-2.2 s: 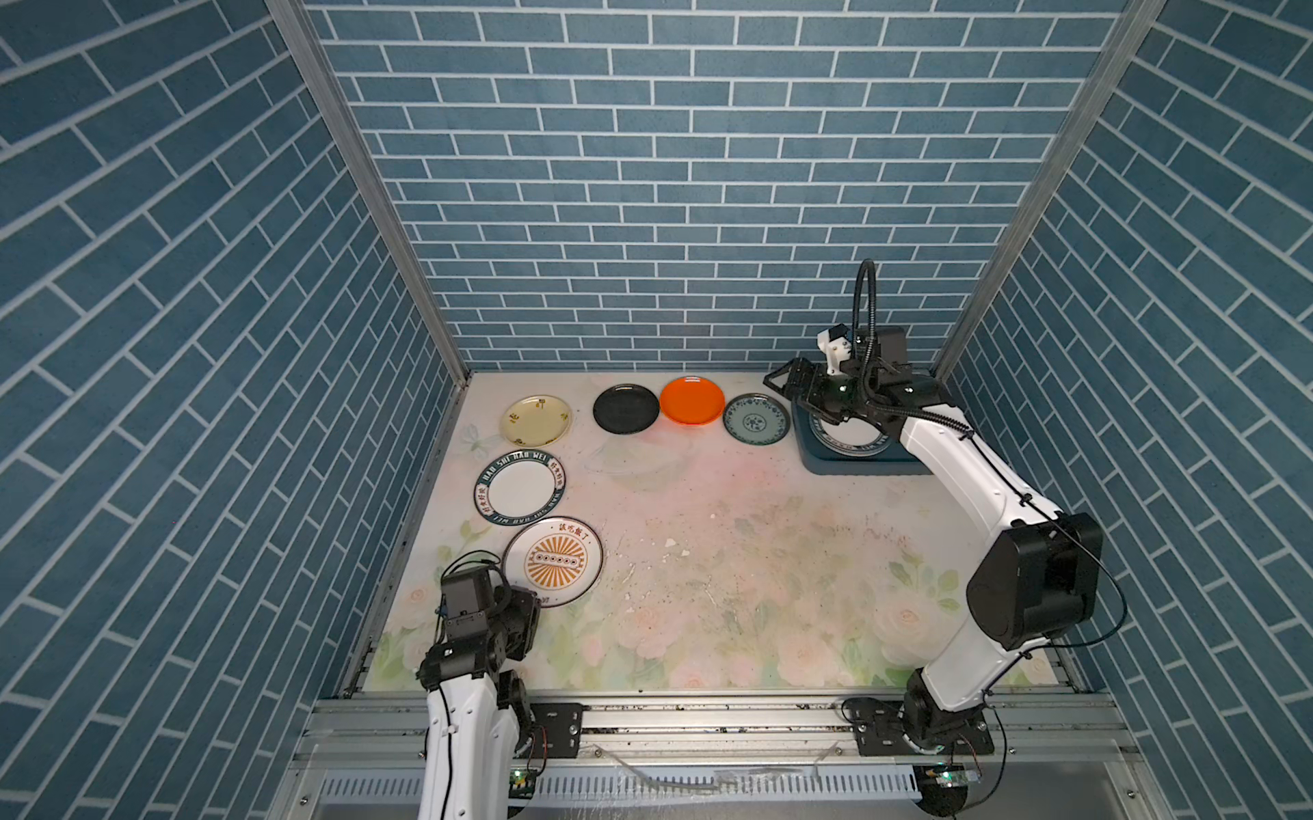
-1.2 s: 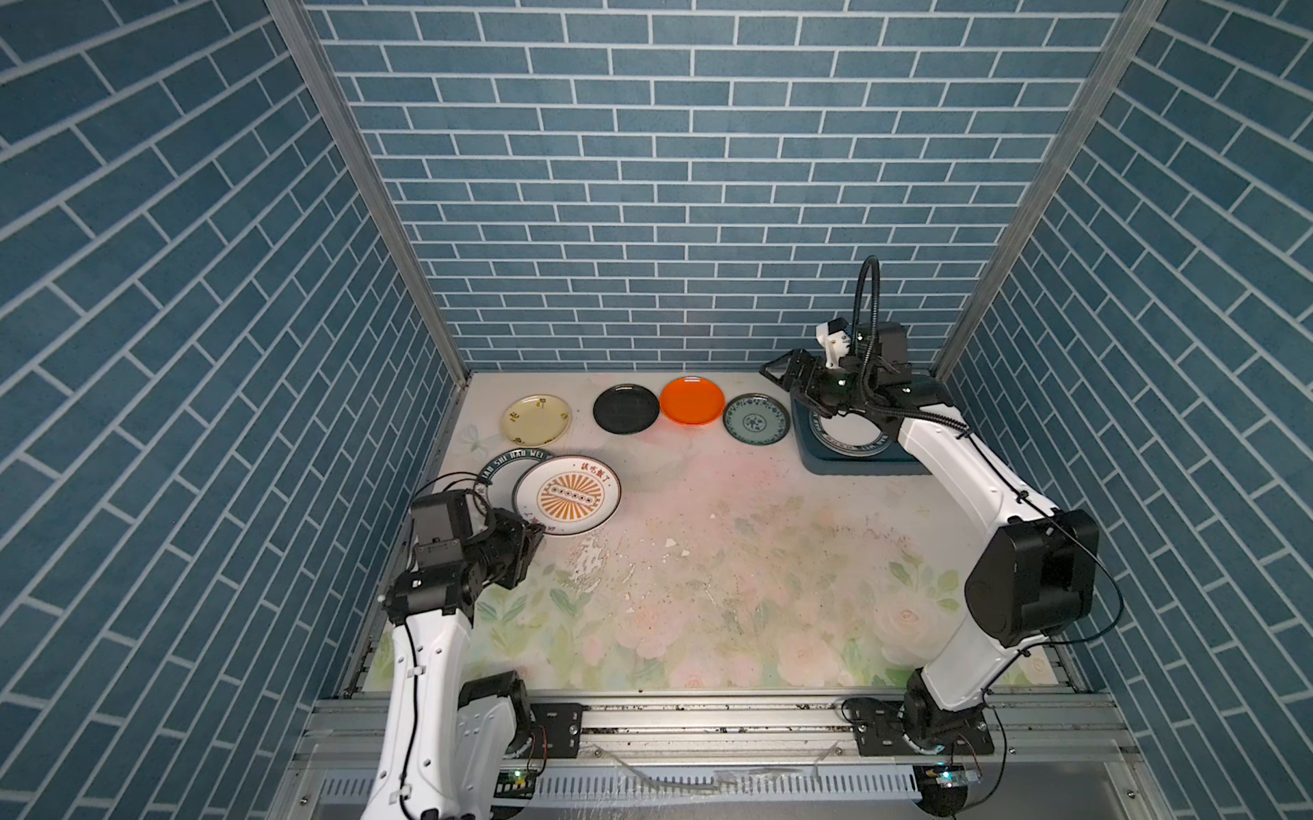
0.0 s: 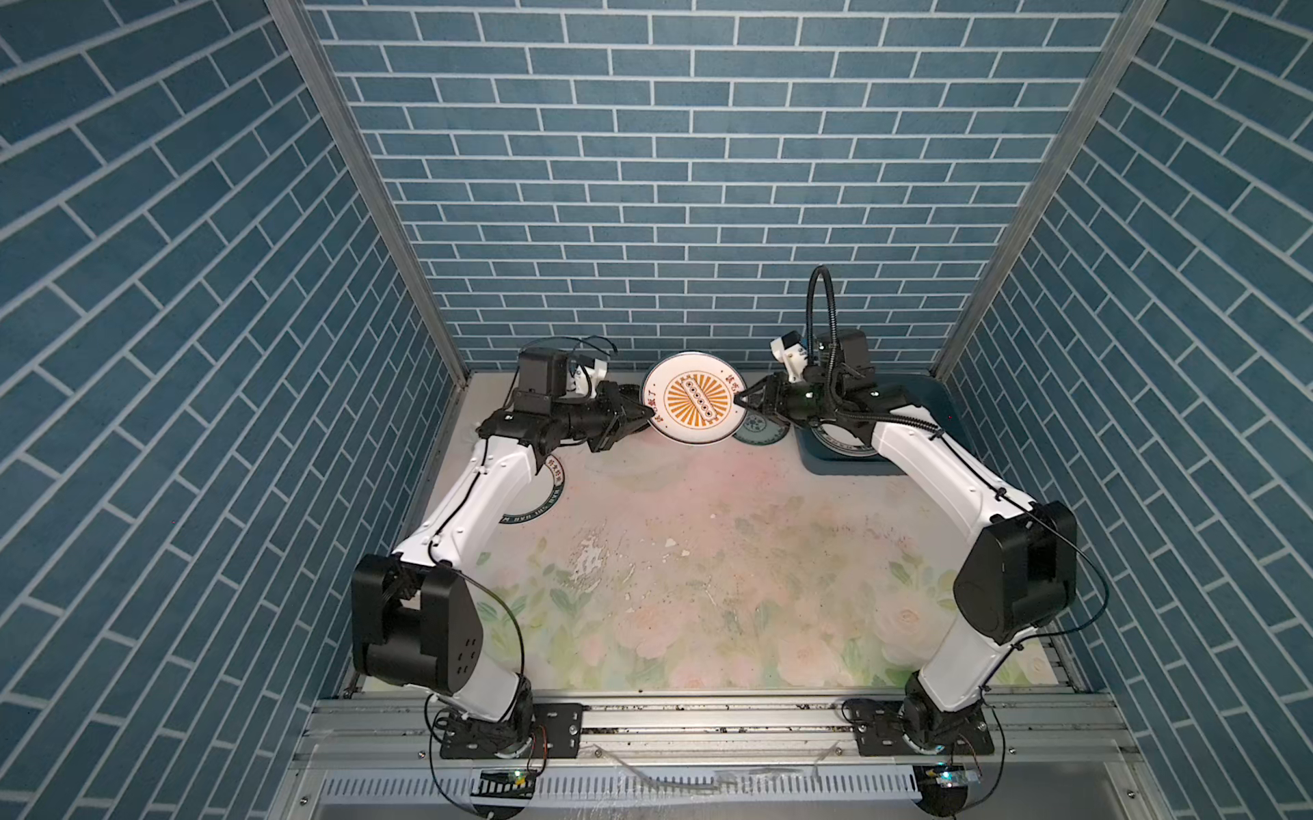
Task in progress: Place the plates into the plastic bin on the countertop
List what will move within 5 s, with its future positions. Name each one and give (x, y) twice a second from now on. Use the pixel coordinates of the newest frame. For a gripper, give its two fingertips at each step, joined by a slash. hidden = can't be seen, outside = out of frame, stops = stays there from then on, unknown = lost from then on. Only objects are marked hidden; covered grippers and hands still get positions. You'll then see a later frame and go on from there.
white plate with orange sunburst pattern: (693, 398) (693, 398) (720, 400) (767, 404) (814, 409) (851, 410) stops
robot's left gripper: (653, 414)/(654, 412) (650, 419)/(657, 408) (641, 411)/(667, 383) (697, 404)/(730, 391) (729, 411)/(765, 406) (720, 409)/(760, 405) (713, 405)/(754, 401) (702, 411)/(743, 403) (598, 432)/(636, 404) (514, 502)/(542, 459) (498, 541)/(514, 496)
robot's right gripper: (737, 399)/(744, 403) (740, 395)/(741, 396) (763, 399)/(764, 400) (852, 418)/(853, 419) (880, 422)/(881, 424) (884, 419)/(885, 420) (883, 419)/(884, 421) (874, 410)/(891, 432) (883, 393)/(907, 419) (807, 380)/(842, 403) (751, 380)/(786, 396)

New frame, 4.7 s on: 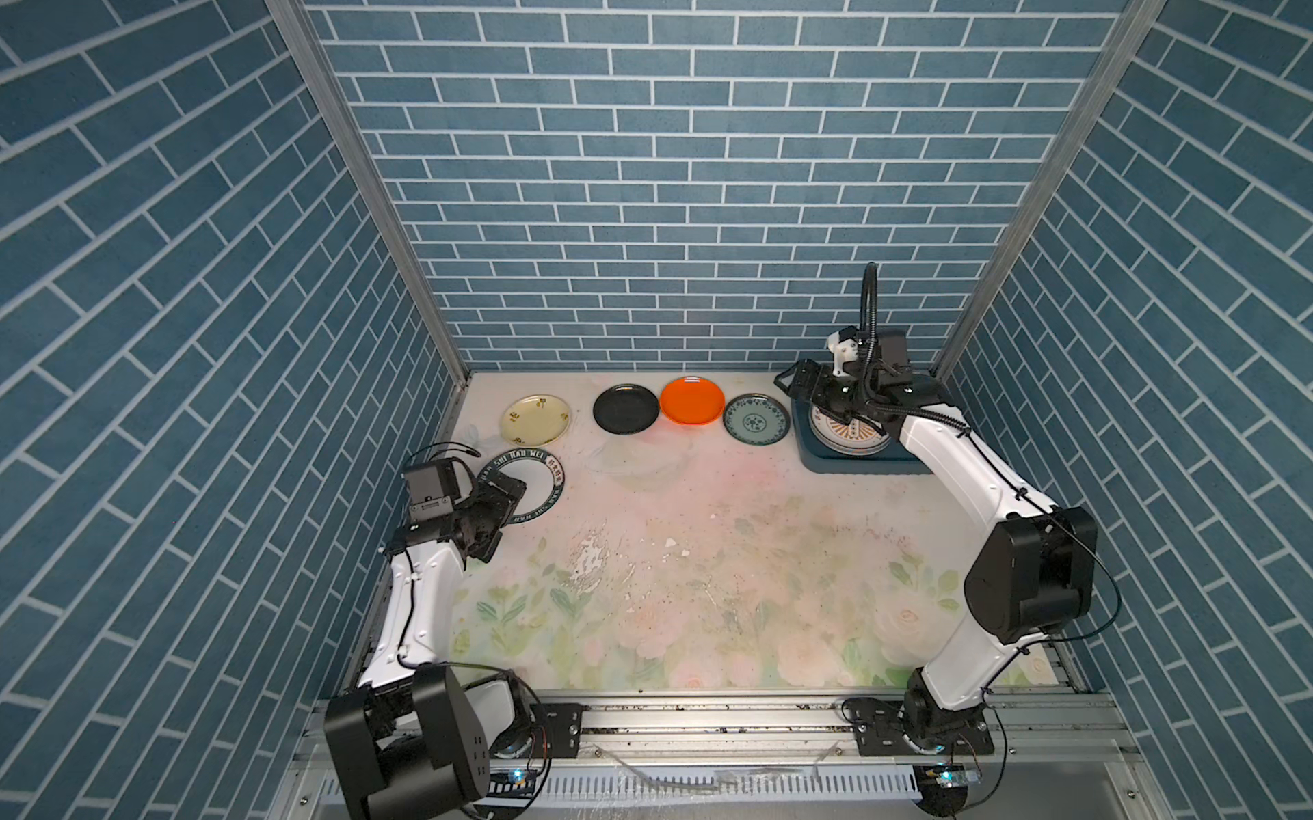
white plate with dark green lettered rim: (519, 486) (519, 486) (519, 486) (527, 478) (523, 462) (558, 417) (649, 391) (696, 380) (702, 379) (705, 384) (726, 389)
robot's left gripper: (502, 530)/(524, 484) (501, 539)/(514, 497) (509, 526)/(515, 501) (514, 515)/(515, 512) (507, 510)/(507, 507) (542, 438)/(543, 436) (630, 410)/(631, 408) (668, 406)/(669, 404) (668, 407)/(669, 405) (666, 415)/(676, 394) (644, 416)/(669, 384)
robot's right gripper: (778, 379)/(813, 398) (750, 380)/(786, 396) (759, 375)/(797, 392) (762, 375)/(801, 392) (762, 374)/(800, 392) (748, 369)/(778, 386) (734, 380)/(759, 395) (735, 384)/(752, 395) (743, 386)/(745, 388) (745, 388)/(746, 389) (754, 393)/(755, 393)

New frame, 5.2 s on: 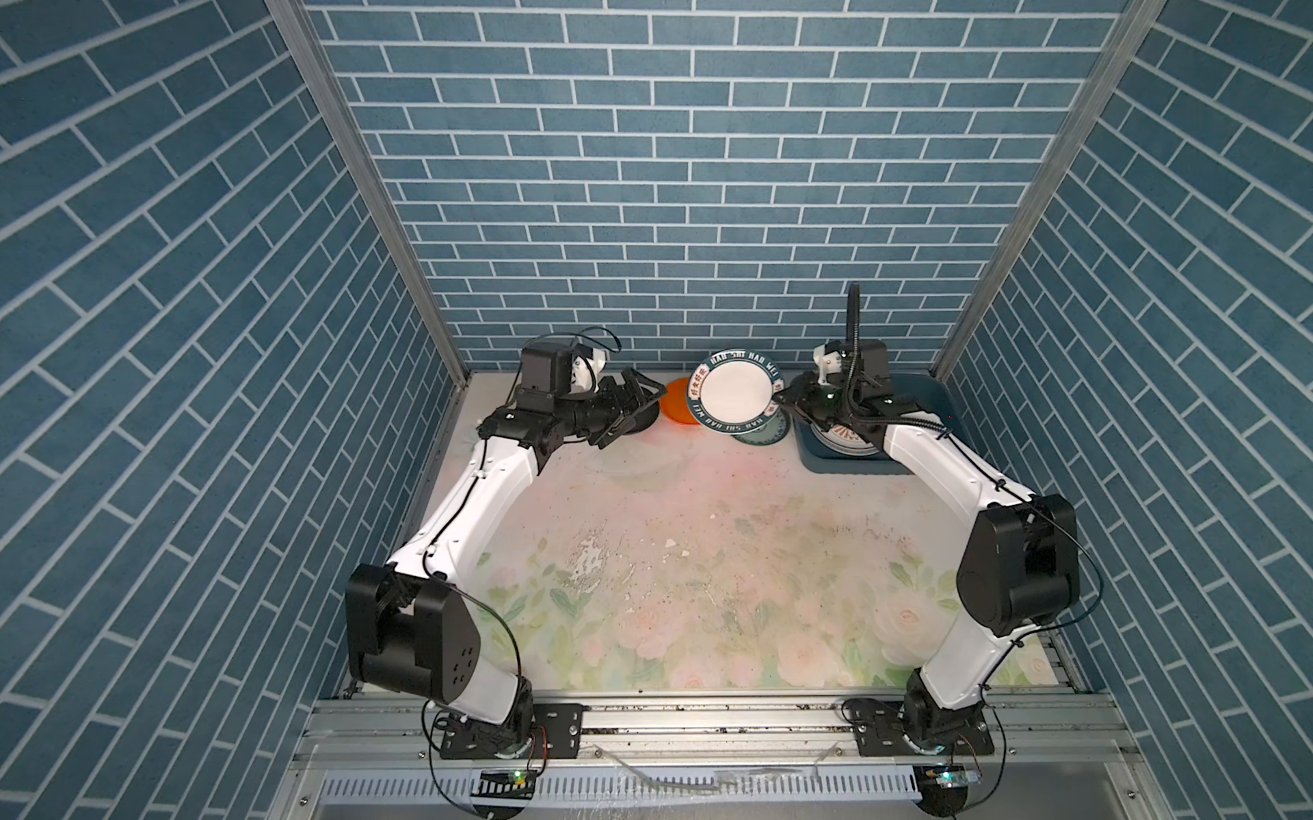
white plate with dark green lettered rim: (736, 392) (818, 393) (848, 403) (851, 414) stops
robot's left gripper: (636, 419)/(664, 390) (641, 414)/(671, 388) (660, 410)/(691, 393) (648, 411)/(684, 395) (644, 416)/(681, 400) (643, 416)/(680, 400) (643, 416)/(680, 401) (642, 415)/(679, 400) (640, 416)/(678, 399) (633, 414)/(668, 391) (584, 423)/(614, 390)
robot's right gripper: (776, 396)/(777, 397) (865, 405)/(866, 407) (884, 427)/(885, 429) (881, 425)/(882, 427) (883, 424)/(884, 426) (879, 427)/(888, 438) (875, 424)/(893, 445) (877, 417)/(901, 445) (889, 398)/(920, 432) (889, 396)/(919, 431) (849, 384)/(882, 414)

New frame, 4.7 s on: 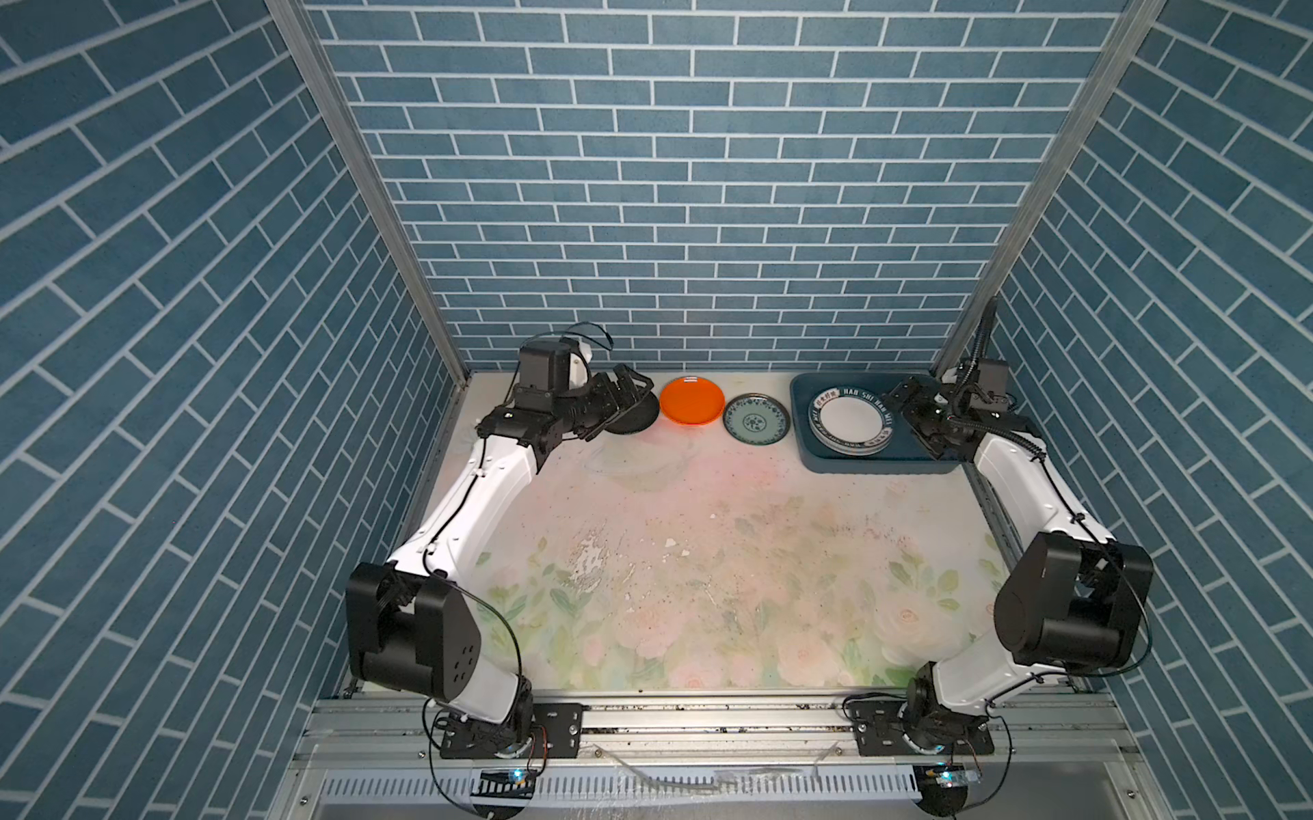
pale yellow plate: hidden hidden (535, 416) (535, 416) (535, 416) (535, 416) (535, 416) (537, 415) (539, 417) (548, 421) (612, 401)
robot's left gripper: (618, 411)/(651, 384) (553, 431)/(582, 394) (501, 456)/(527, 416) (503, 469)/(522, 432) (510, 467)/(525, 435) (512, 454)/(521, 431) (516, 446)/(521, 432) (520, 443)/(522, 439) (522, 443)/(523, 441) (527, 447)/(528, 445) (578, 431)/(579, 429)
robot's right gripper: (880, 396)/(911, 430) (823, 372)/(855, 399) (756, 354)/(788, 374) (693, 376)/(729, 385) (700, 381)/(738, 390) (706, 383)/(746, 392) (710, 382)/(752, 392) (712, 387)/(754, 396) (715, 387)/(757, 398) (756, 385)/(797, 401) (768, 389)/(801, 406)

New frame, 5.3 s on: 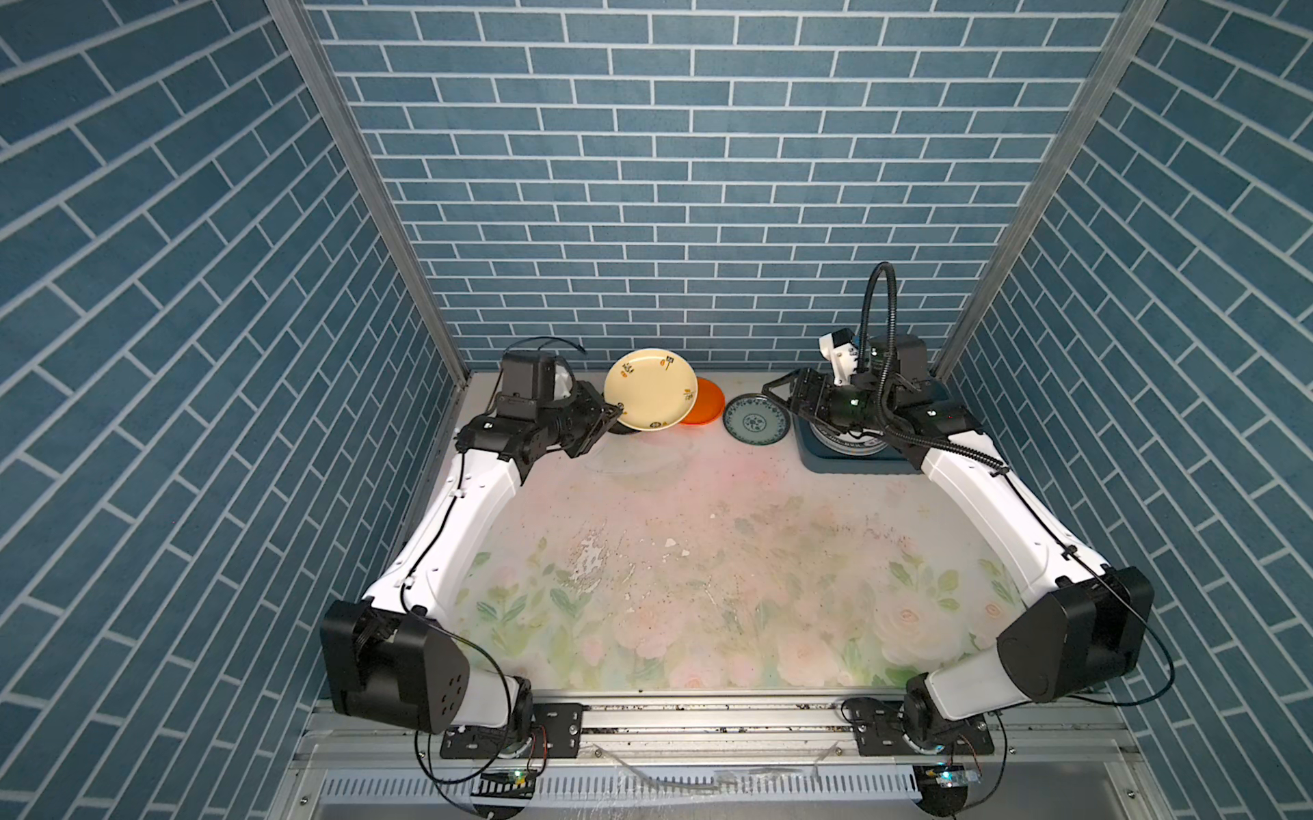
pale yellow plate: (650, 389) (686, 384) (705, 389) (718, 393) (722, 397) (785, 398) (841, 405) (845, 416) stops
robot's left gripper: (619, 413)/(620, 411) (655, 407)/(657, 405) (676, 404)/(677, 403) (681, 404)/(685, 401) (666, 409)/(696, 386) (648, 414)/(683, 394) (634, 415)/(671, 395) (621, 424)/(659, 401) stops
robot's right gripper: (765, 389)/(793, 406) (755, 388)/(776, 401) (750, 386)/(759, 391) (756, 392)/(758, 393) (759, 395)/(761, 396) (829, 393)/(831, 394) (879, 416)/(881, 418) (875, 423)/(877, 425) (876, 418)/(877, 420) (874, 415)/(880, 420) (868, 412)/(887, 428)

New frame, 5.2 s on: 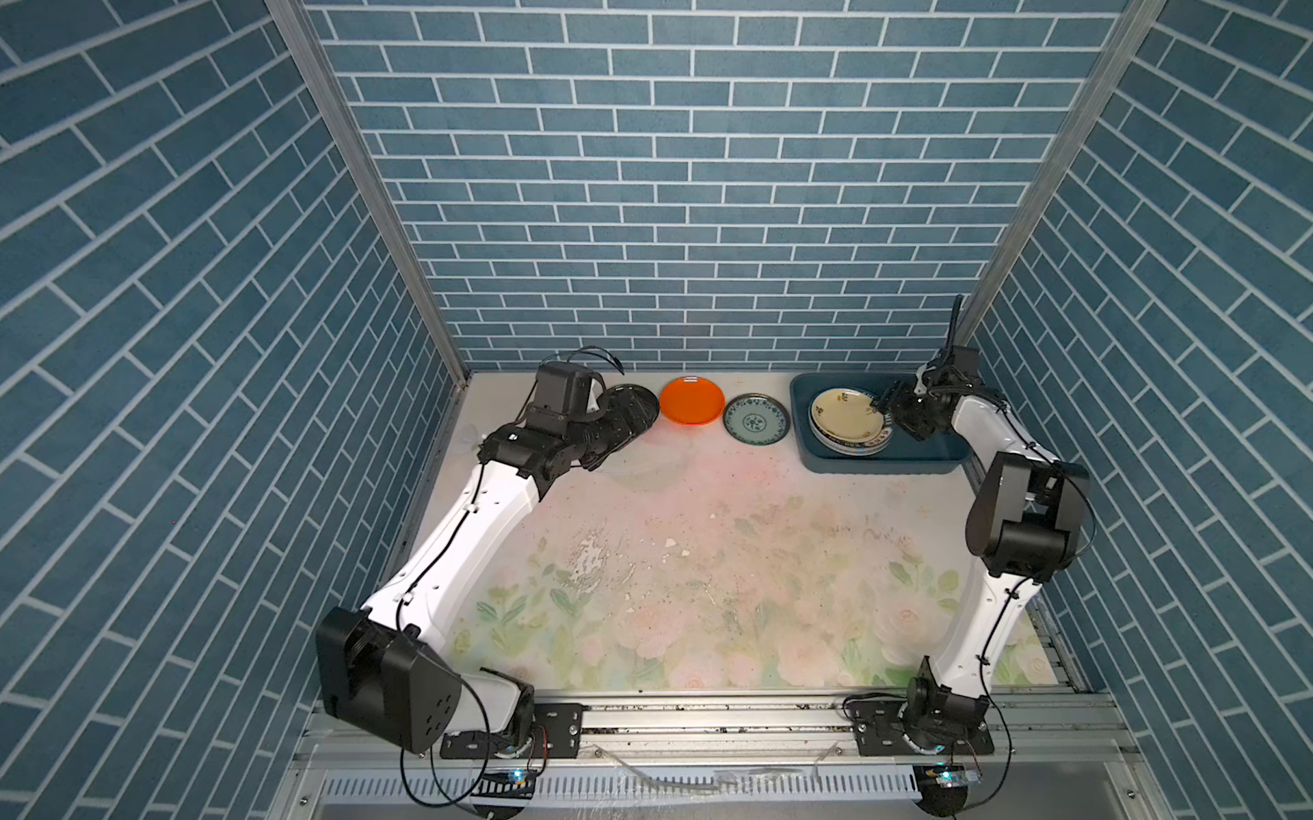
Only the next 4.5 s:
black plate: (626, 408) (626, 408) (626, 408) (626, 408) (626, 408) (628, 410) (628, 394) (667, 385) (697, 381) (716, 381)
robot's left gripper: (619, 440)/(655, 412) (606, 445)/(638, 412) (597, 440)/(619, 412) (598, 440)/(611, 419) (605, 434)/(609, 427) (608, 431)/(609, 429) (608, 421)/(609, 419) (636, 402)/(637, 400) (677, 393)/(679, 391) (683, 396)/(684, 394)
robot's right gripper: (872, 403)/(896, 421) (884, 377)/(916, 402) (866, 388)/(905, 415) (870, 384)/(912, 412) (874, 391)/(917, 420) (870, 390)/(912, 419) (848, 382)/(884, 409) (784, 362)/(811, 381) (751, 376)/(768, 388) (752, 381)/(759, 386)

